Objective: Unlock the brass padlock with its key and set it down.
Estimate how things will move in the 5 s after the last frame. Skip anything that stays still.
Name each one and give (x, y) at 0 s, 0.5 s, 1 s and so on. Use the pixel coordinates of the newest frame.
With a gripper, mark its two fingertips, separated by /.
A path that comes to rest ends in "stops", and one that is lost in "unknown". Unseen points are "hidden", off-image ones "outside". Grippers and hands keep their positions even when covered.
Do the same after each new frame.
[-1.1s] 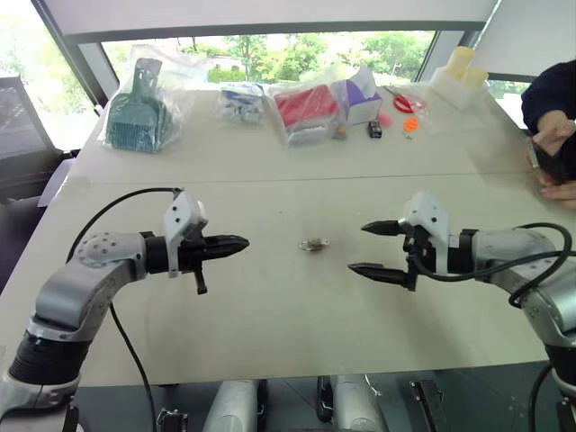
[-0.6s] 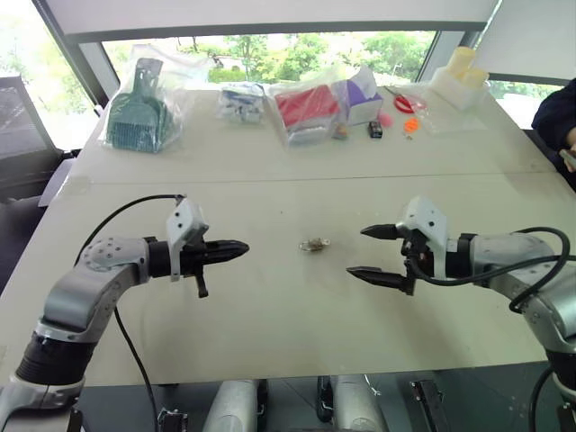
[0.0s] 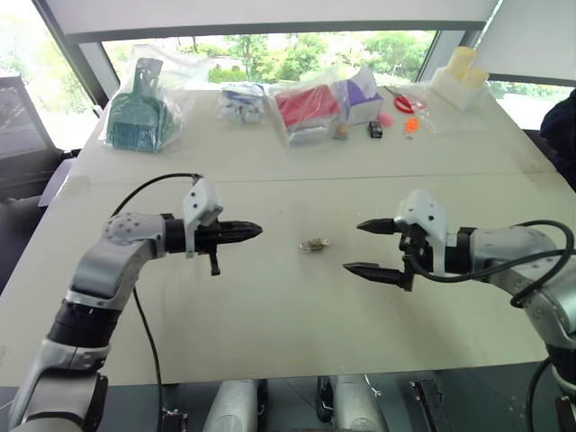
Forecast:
brass padlock: (312, 245) (312, 245) (313, 245) (313, 245) (301, 226) (291, 207) (286, 209) (282, 211) stops
small silver key: (325, 243) (325, 243) (326, 243) (327, 244) (314, 225) (304, 205) (300, 208) (295, 211) stops
left gripper: (263, 229)/(263, 231) (292, 225)/(298, 258) (306, 232)/(310, 254) (320, 239)/(323, 250) (308, 220)/(310, 231) (297, 203)/(300, 213) (293, 203)/(296, 215) (290, 203)/(292, 217) (289, 206)/(290, 218) stops
right gripper: (356, 227)/(342, 266) (353, 224)/(340, 263) (357, 227)/(342, 266) (361, 230)/(344, 269) (331, 205)/(320, 247) (299, 182)/(294, 225) (295, 195)/(293, 218) (292, 209)/(292, 212) (282, 203)/(286, 222) (272, 189)/(280, 230) (268, 190)/(275, 222)

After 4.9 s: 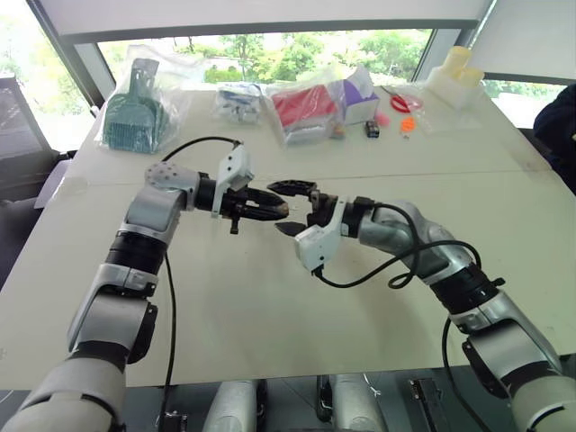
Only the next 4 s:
brass padlock: (280, 208) (277, 212) (275, 212) (275, 213) (276, 213) (277, 212) (278, 210) (292, 220) (302, 233)
small silver key: (293, 208) hidden hidden hidden hidden hidden hidden hidden (317, 236)
left gripper: (286, 203)/(288, 215) (282, 204)/(282, 219) (280, 193)/(281, 229) (271, 202)/(271, 204) (275, 217)/(274, 220) (275, 214)/(275, 217) (272, 210)/(272, 212) (258, 212)/(258, 215) (256, 216)/(256, 219)
right gripper: (266, 186)/(275, 224) (275, 207)/(276, 215) (275, 206)/(277, 214) (275, 206)/(278, 215) (276, 206)/(279, 215) (275, 204)/(279, 214) (275, 204)/(278, 214) (291, 216)/(294, 224) (302, 218)/(309, 247)

